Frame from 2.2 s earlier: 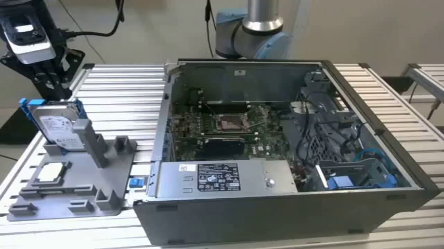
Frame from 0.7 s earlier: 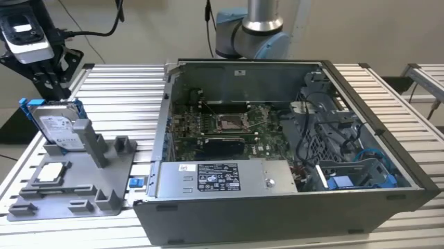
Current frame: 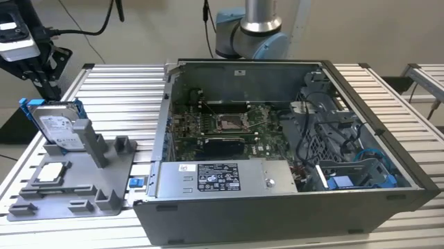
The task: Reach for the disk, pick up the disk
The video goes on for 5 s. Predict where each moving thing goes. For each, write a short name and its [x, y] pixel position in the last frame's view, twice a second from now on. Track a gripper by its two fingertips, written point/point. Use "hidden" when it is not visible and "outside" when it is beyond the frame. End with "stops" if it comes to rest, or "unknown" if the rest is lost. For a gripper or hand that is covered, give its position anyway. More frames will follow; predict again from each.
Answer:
gripper: [57, 102]/[57, 102] [49, 99]/[49, 99] [42, 99]/[42, 99] [38, 99]/[38, 99] [35, 99]/[35, 99] stops

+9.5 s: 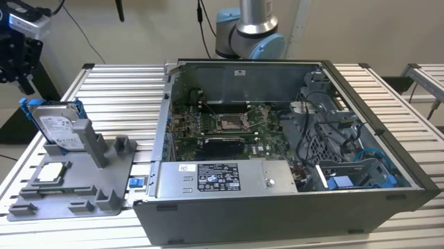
gripper: [31, 101]/[31, 101] [31, 101]/[31, 101] [31, 101]/[31, 101] [31, 101]/[31, 101] [32, 102]/[32, 102] [32, 103]/[32, 103] [42, 86]/[14, 112] [44, 89]/[17, 115] [46, 92]/[21, 119] [48, 96]/[25, 122] [49, 99]/[29, 126]

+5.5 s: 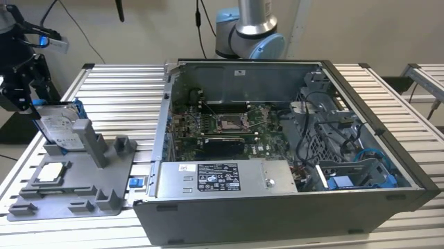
gripper: [51, 102]/[32, 129] [53, 105]/[35, 132] [55, 108]/[37, 135] [57, 111]/[40, 137] [58, 114]/[41, 140] [60, 117]/[43, 143] [61, 119]/[45, 145] [61, 118]/[45, 144] [59, 116]/[43, 143] [54, 132]/[54, 132] [54, 132]/[54, 132]

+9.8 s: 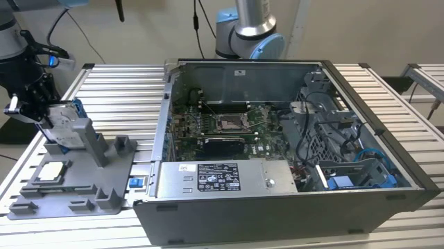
hard disk in blue caddy: [60, 124] [59, 121] [57, 118] [55, 114] [54, 112] [53, 110] [52, 107] [51, 105] [50, 102] [49, 100] [48, 98]
gripper: [53, 130]/[53, 130] [51, 128]/[51, 128] [49, 124]/[49, 124] [47, 121]/[47, 121] [45, 118]/[45, 118] [43, 116]/[43, 116] [42, 114]/[42, 114] [40, 112]/[40, 112] [39, 110]/[39, 110] [37, 107]/[37, 107] [36, 105]/[36, 105]

